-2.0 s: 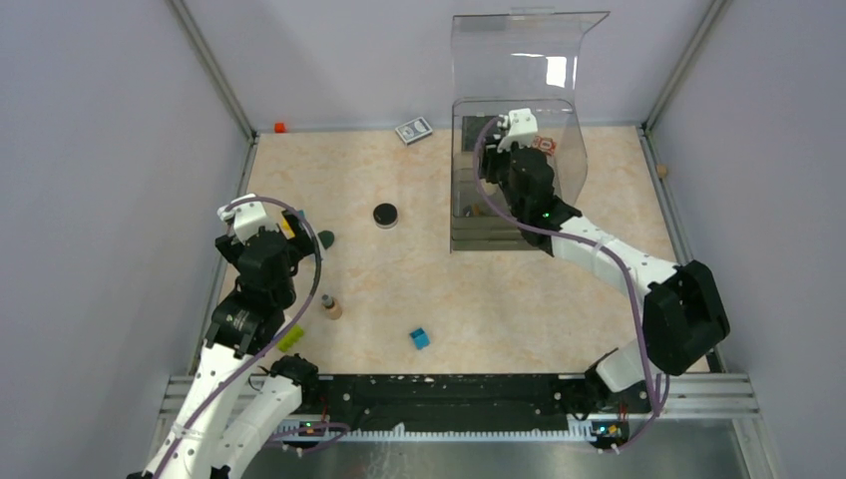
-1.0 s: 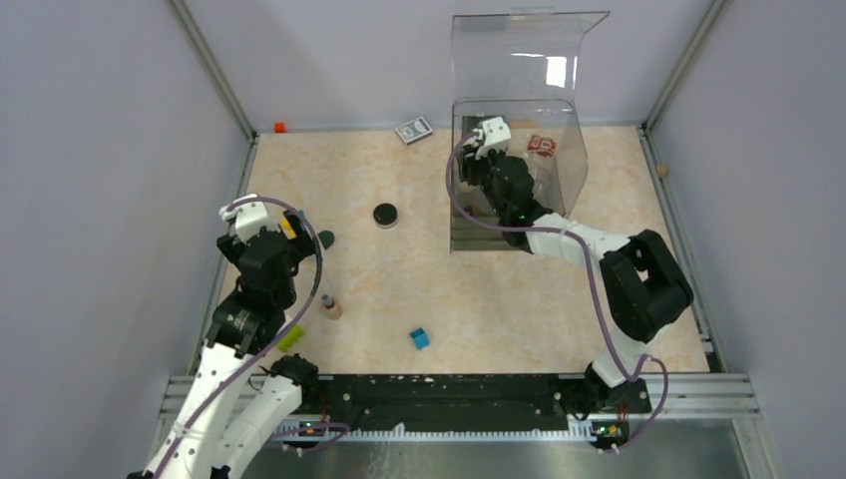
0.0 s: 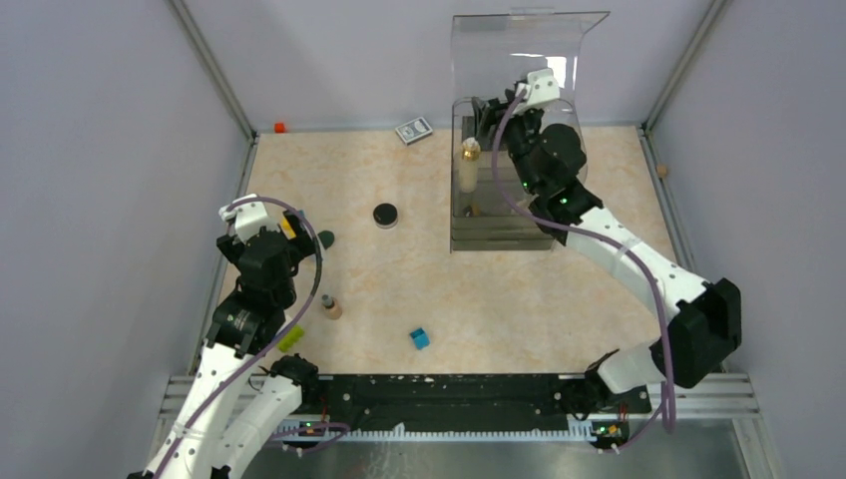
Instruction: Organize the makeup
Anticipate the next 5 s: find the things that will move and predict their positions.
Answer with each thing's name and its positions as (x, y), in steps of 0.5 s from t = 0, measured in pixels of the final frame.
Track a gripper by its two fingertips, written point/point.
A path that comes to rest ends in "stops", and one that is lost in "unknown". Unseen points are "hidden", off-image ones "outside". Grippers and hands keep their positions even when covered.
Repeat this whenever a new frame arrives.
white spray bottle: (309, 241) (309, 241) (309, 241) (309, 241) (309, 241) (318, 228) (332, 207) (348, 186) (411, 177) (475, 167) (500, 161)
robot's left gripper: (255, 243)/(297, 226) (229, 255)/(269, 230) (222, 256)/(261, 230) (223, 254)/(262, 229) (224, 254)/(264, 229) (225, 253)/(265, 228) (225, 253)/(266, 228) (226, 252)/(266, 228) stops
robot's right gripper: (472, 98)/(502, 91) (389, 152)/(414, 134) (350, 235)/(368, 213) (324, 250)/(339, 226) (306, 256)/(321, 232) (296, 247)/(309, 229) (307, 247)/(316, 233) (336, 181)/(350, 164) (453, 110)/(477, 99) (505, 135)/(524, 133) (497, 140)/(514, 140)

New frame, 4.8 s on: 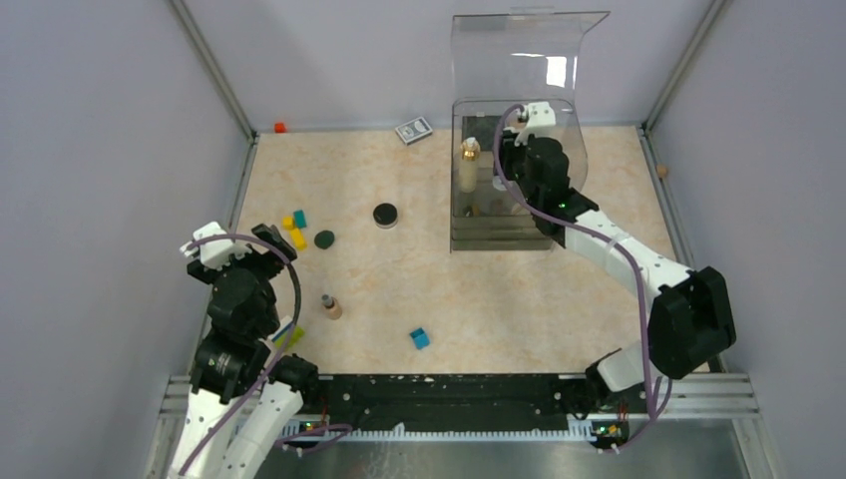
small beige foundation bottle: (330, 307) (330, 307) (330, 307) (330, 307) (330, 307) (330, 307) (330, 307) (330, 307) (330, 307) (330, 306) (367, 268)
robot's right gripper: (497, 147)/(515, 145) (490, 148)/(507, 146) (487, 148)/(504, 146) (484, 146)/(505, 144) (496, 128)/(519, 126) (411, 163)/(434, 145) (368, 306)/(377, 282) (350, 328)/(359, 302) (327, 315)/(336, 289) (323, 313)/(329, 292) (326, 309)/(330, 296)

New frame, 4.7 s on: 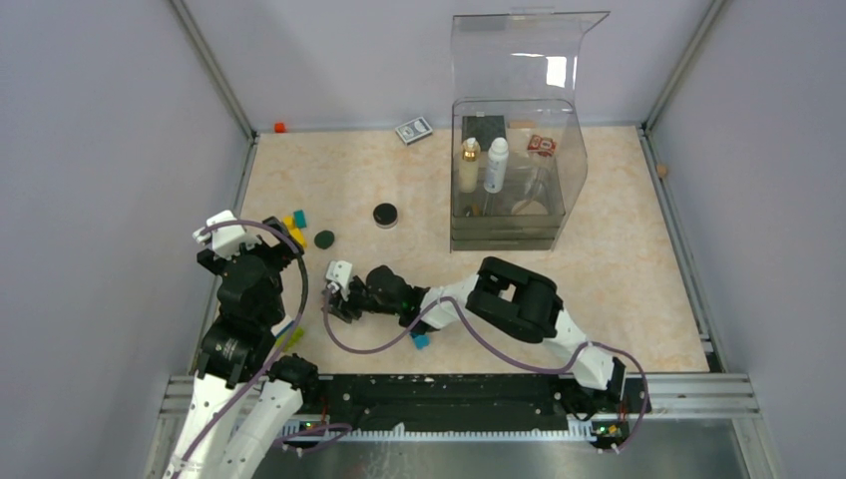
small beige foundation bottle: (330, 303) (399, 238) (468, 173) (524, 148) (524, 161) (522, 181) stops
robot's right gripper: (321, 309)/(326, 295) (344, 303)/(348, 289) (401, 182)/(414, 167) (510, 147)/(526, 144) (513, 169)/(527, 167) (515, 173)/(528, 173) (512, 171)/(536, 171) (526, 119)/(555, 117) (397, 156)/(423, 138) (349, 219)/(373, 201) (370, 217)/(396, 206)

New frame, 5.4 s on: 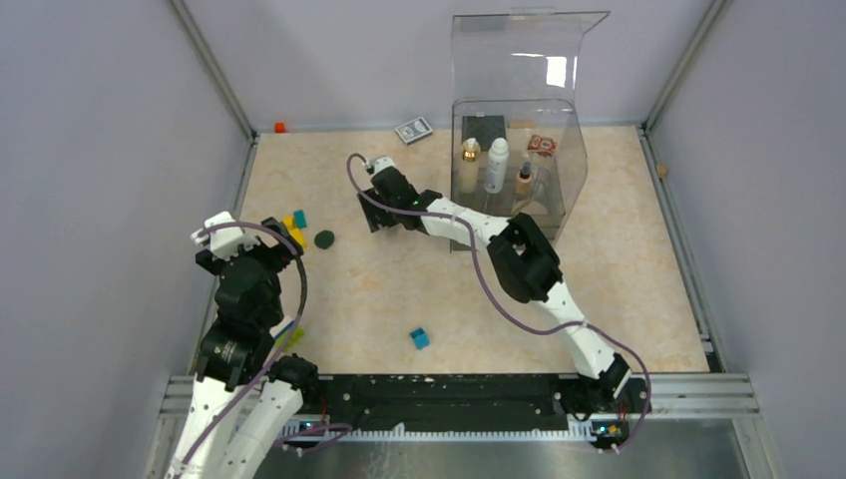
round black jar: (385, 214) hidden hidden hidden (494, 218) (478, 209) (474, 206) stops
robot's left gripper: (239, 243)/(280, 223) (239, 243)/(281, 223) (239, 243)/(281, 223) (240, 243)/(281, 223) (241, 242)/(283, 223) (241, 242)/(283, 223) (241, 242)/(283, 223) (247, 241)/(289, 222) (286, 239)/(326, 227) (294, 237)/(334, 227) (298, 234)/(337, 224)
robot's right gripper: (370, 223)/(394, 212) (373, 222)/(392, 209) (396, 145)/(425, 126) (491, 185)/(520, 177) (474, 212)/(498, 205) (461, 201)/(485, 195) (458, 204)/(486, 196) (464, 191)/(495, 182) (503, 177)/(537, 175) (509, 171)/(544, 169) (543, 39)/(580, 49)

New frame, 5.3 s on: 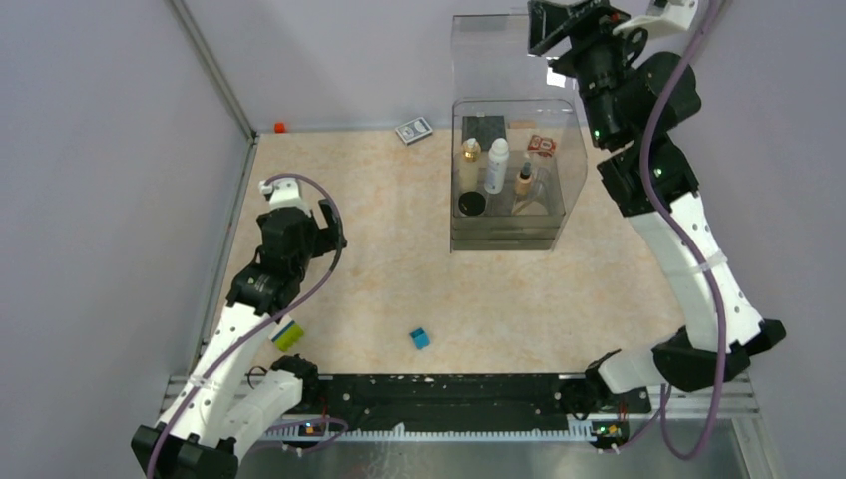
clear hinged organizer lid: (518, 56) (518, 56) (519, 56) (519, 57) (518, 56) (518, 55) (519, 56) (520, 59) (523, 70) (526, 104) (525, 146)
robot's left gripper: (299, 234)/(338, 224) (347, 207)/(382, 207) (434, 125)/(465, 141) (484, 122)/(513, 140) (494, 123)/(522, 144) (497, 131)/(526, 152) (496, 132)/(525, 154) (495, 134)/(524, 156) (492, 134)/(521, 155) (489, 141)/(517, 161) (485, 166)/(512, 188)
robot's right gripper: outside/(568, 11) outside outside (528, 14)/(551, 13) (543, 15)/(565, 15) outside outside (523, 3)/(545, 1) (527, 25)/(549, 24) (536, 85)/(556, 85) (576, 98)/(597, 99)

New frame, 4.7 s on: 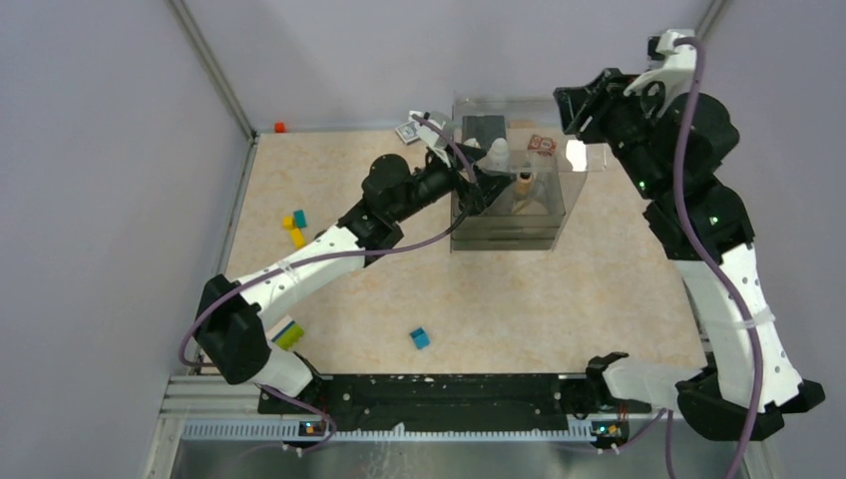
clear hinged organizer lid: (527, 130) (524, 160) stops
robot's left gripper: (487, 151)/(514, 173) (483, 185)/(510, 205) (473, 207)/(499, 227) (436, 218)/(468, 233) (365, 245)/(403, 242) (343, 251)/(380, 242) stops
robot's right gripper: (558, 88)/(579, 88) (573, 127)/(592, 128) (587, 158)/(607, 160) (580, 167)/(600, 170) (547, 226)/(563, 231) (529, 240)/(538, 251) (529, 240)/(532, 250) (525, 234)/(527, 242) (516, 232)/(517, 238) (512, 229)/(513, 234) (519, 224)/(521, 229)

